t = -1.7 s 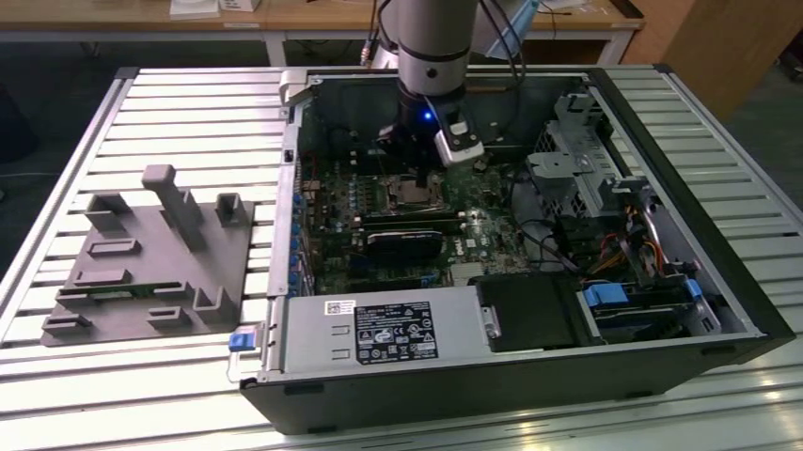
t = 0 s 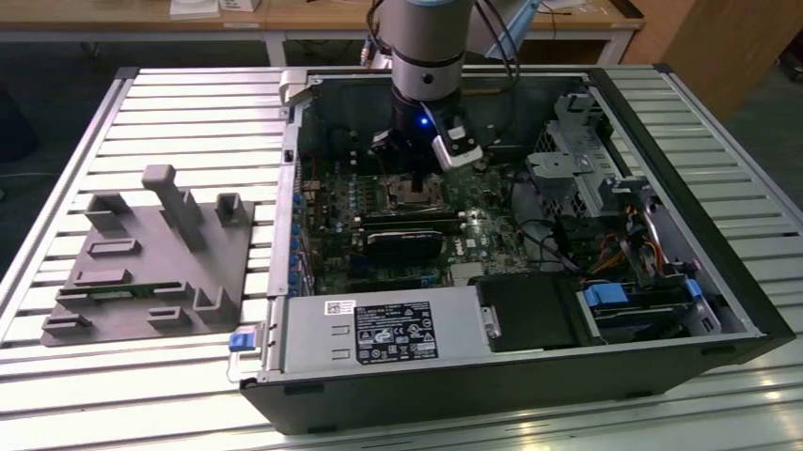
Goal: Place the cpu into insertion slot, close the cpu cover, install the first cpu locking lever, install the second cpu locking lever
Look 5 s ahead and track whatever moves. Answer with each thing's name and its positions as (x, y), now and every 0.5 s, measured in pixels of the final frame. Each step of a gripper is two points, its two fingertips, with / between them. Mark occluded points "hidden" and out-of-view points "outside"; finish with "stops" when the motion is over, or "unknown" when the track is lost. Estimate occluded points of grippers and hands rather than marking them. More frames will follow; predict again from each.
gripper: (419, 194)/(418, 194) (415, 195)/(415, 195) (410, 195)/(410, 195) (407, 196)/(406, 196) (401, 197)/(401, 197) stops

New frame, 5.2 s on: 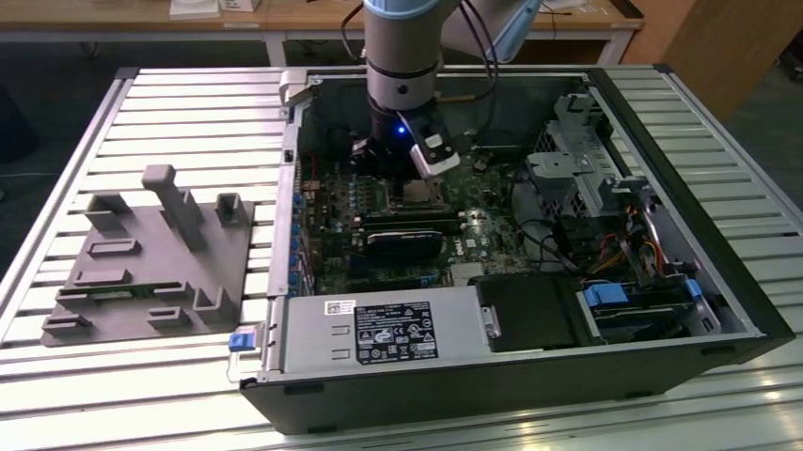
gripper: (400, 199)/(400, 199) (401, 194)/(400, 194) (401, 190)/(401, 190) (401, 189)/(401, 189) (402, 189)/(401, 189) (403, 189)/(403, 189) (405, 189)/(405, 189) (407, 189)/(406, 189) (408, 189)/(408, 189) stops

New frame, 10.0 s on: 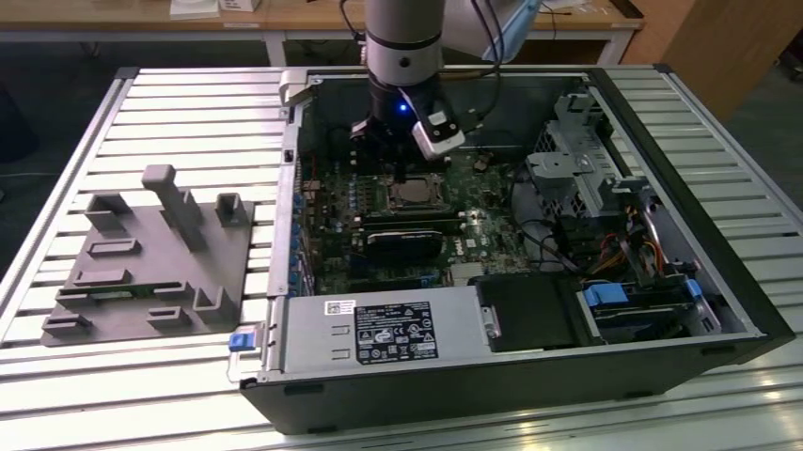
gripper: (402, 186)/(401, 186) (396, 187)/(395, 187) (389, 187)/(389, 187) (382, 186)/(382, 186) (379, 180)/(378, 180) (376, 175)/(375, 175) (373, 170)/(373, 170) (372, 166)/(372, 166) stops

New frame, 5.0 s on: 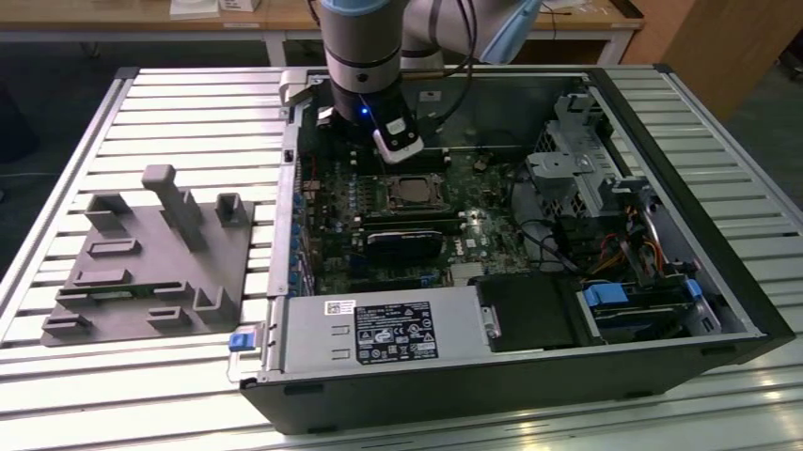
second metal CPU locking lever: (381, 160) (391, 163) (400, 166) stops
gripper: (372, 162)/(372, 162) (378, 161)/(378, 161) (388, 161)/(388, 161) (399, 160)/(398, 160) (405, 160)/(405, 160) (406, 161)/(405, 161) (409, 163)/(409, 163) (411, 165)/(410, 165) stops

